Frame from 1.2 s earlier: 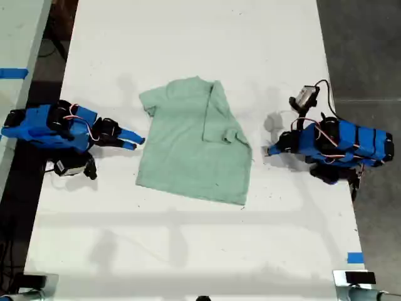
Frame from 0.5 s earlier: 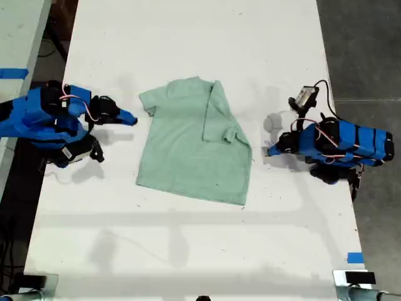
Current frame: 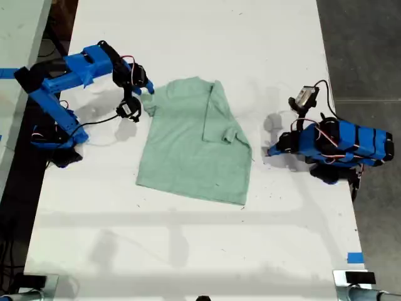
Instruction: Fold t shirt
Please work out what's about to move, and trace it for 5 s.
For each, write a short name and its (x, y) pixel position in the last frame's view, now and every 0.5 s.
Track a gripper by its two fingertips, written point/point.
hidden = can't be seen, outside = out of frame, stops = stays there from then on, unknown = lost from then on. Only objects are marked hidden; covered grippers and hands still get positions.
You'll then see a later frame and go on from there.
robot's left gripper: (147, 88)/(154, 87) (150, 91)/(151, 91) (200, 121)/(204, 121) (153, 79)/(153, 79) (138, 132)/(138, 132) stops

